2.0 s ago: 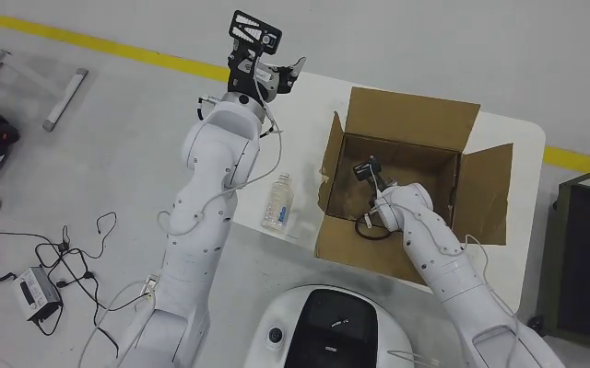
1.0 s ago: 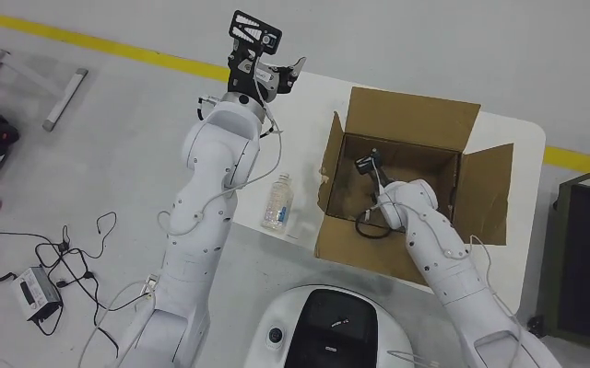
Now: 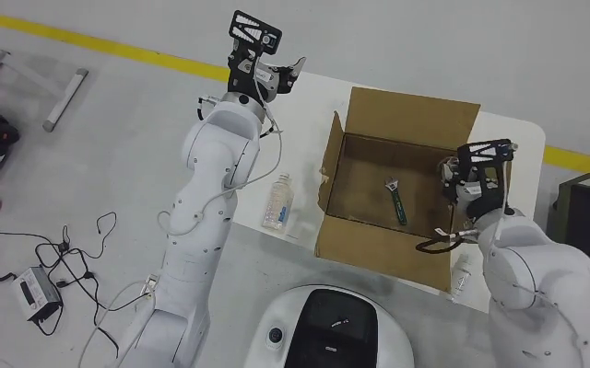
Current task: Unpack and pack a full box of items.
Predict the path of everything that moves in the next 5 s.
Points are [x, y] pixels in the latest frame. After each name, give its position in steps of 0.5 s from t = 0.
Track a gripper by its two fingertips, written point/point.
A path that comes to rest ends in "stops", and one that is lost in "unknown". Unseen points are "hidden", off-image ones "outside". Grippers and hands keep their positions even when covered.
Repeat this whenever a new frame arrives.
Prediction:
round metal flange: [450, 169] [454, 169] [500, 209] [547, 248] [512, 286] [491, 288] [486, 286] [482, 285] [481, 285] [481, 285] hidden
right gripper: [444, 169]/[460, 167] [449, 169]/[464, 167] [494, 208]/[510, 204] [539, 247]/[556, 242] [506, 285]/[522, 281] [485, 286]/[501, 284] [480, 284]/[497, 284] [477, 283]/[494, 284] [547, 252]/[568, 265] [557, 172]/[582, 182] [445, 194]/[469, 188]

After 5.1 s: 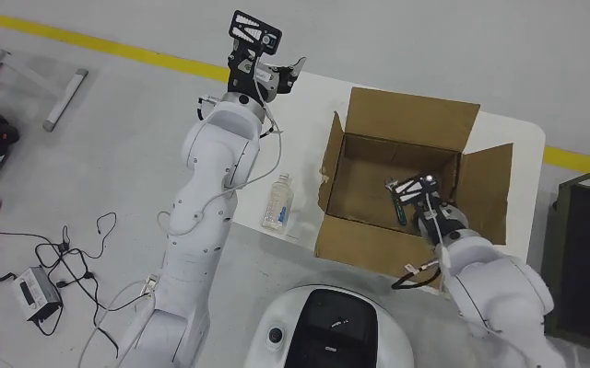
green-handled adjustable wrench: [396, 201] [396, 201] [396, 201] [396, 201] [396, 201] [396, 201] [396, 201] hidden hidden hidden [490, 158]
right gripper: [418, 204]/[441, 194] [411, 203]/[433, 193] [419, 190]/[440, 181] [399, 190]/[418, 181] [395, 193]/[413, 185] [392, 198]/[410, 190] [390, 201]/[407, 192] [390, 201]/[405, 195] [394, 199]/[400, 196] [432, 182]/[440, 180] [470, 165]/[479, 165]

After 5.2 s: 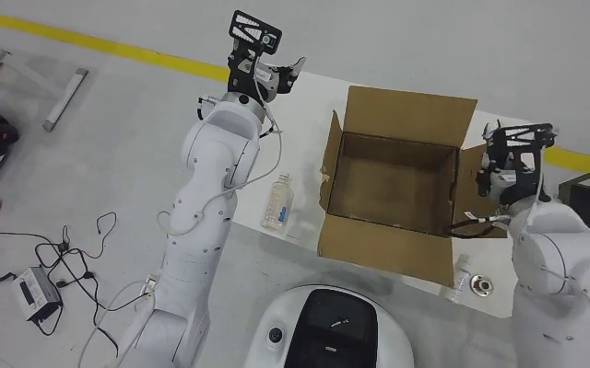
green-handled adjustable wrench: [490, 158] [545, 211] [517, 261] [512, 280] [508, 290] [505, 293] stops
right gripper: [485, 158]/[495, 158] [541, 211]/[551, 213] [513, 260]/[522, 262] [507, 278]/[516, 279] [504, 288]/[513, 289] [500, 291]/[510, 292] [506, 280]/[519, 282] [515, 265]/[532, 269] [562, 228]/[578, 240] [532, 192]/[551, 198] [481, 159]/[501, 162]

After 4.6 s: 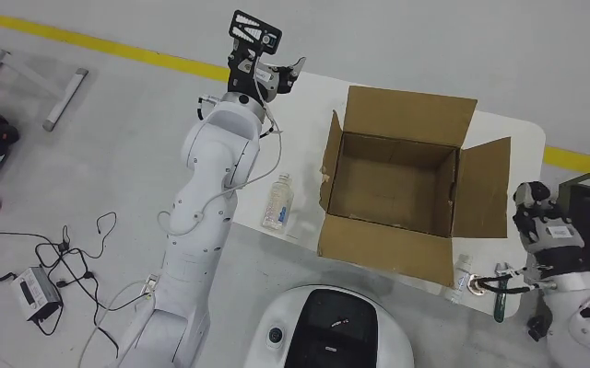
left gripper: [249, 42]/[304, 58] [249, 43]/[305, 59] [245, 83]/[294, 100] [242, 122]/[283, 141] [247, 134]/[286, 154] [249, 190]/[280, 209] [266, 202]/[299, 223] [267, 208]/[300, 225] [263, 210]/[294, 223] [262, 208]/[289, 219] [268, 207]/[285, 214]
right gripper: [522, 186]/[542, 190] [471, 152]/[491, 155] stops

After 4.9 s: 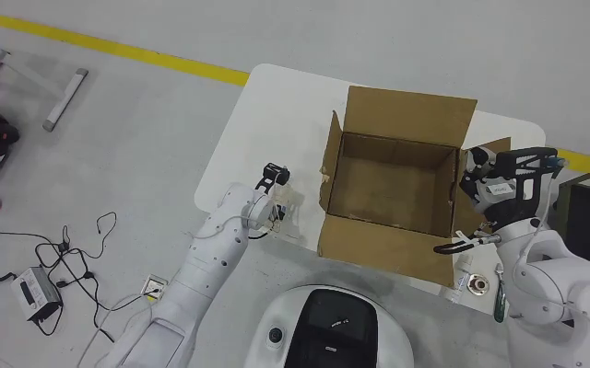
clear plastic water bottle: [278, 203] [279, 203] [280, 202] [281, 201] [286, 191] [299, 164] [313, 137] [331, 126] [361, 147] [390, 169] [391, 176]
left gripper: [267, 207]/[285, 214] [268, 206]/[286, 213] [268, 205]/[285, 212] [268, 203]/[284, 211] [271, 193]/[289, 202] [283, 163]/[304, 179] [295, 134]/[318, 156] [313, 121]/[337, 148] [343, 141]/[365, 169] [372, 160]/[393, 190] [376, 168]/[395, 194]
right gripper: [471, 151]/[491, 154] [471, 151]/[491, 154] [471, 151]/[491, 154] [471, 151]/[491, 154] [475, 151]/[495, 154] [486, 151]/[507, 154] [497, 151]/[519, 154] [504, 151]/[526, 155] outside outside outside

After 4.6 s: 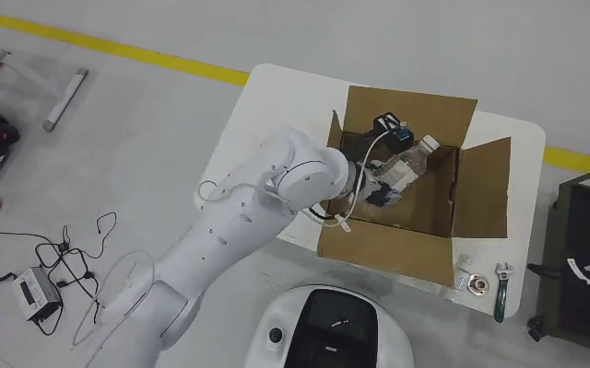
clear plastic water bottle: [397, 175] [389, 176] [380, 177] [372, 178] [372, 187] [379, 195] [385, 196] [382, 195] [380, 194] stops
left gripper: [380, 166]/[400, 196] [374, 169]/[393, 194] [368, 173]/[387, 191] [362, 177]/[380, 189] [354, 177]/[383, 190] [350, 170]/[393, 180] [334, 152]/[387, 157] [309, 144]/[360, 146] [297, 139]/[346, 142] [283, 133]/[332, 139] [273, 129]/[322, 136]
right gripper: outside outside outside outside outside [554, 186]/[580, 191] [505, 185]/[550, 201] [473, 181]/[517, 199] [473, 179]/[507, 190] [481, 183]/[509, 189] [500, 186]/[535, 200]

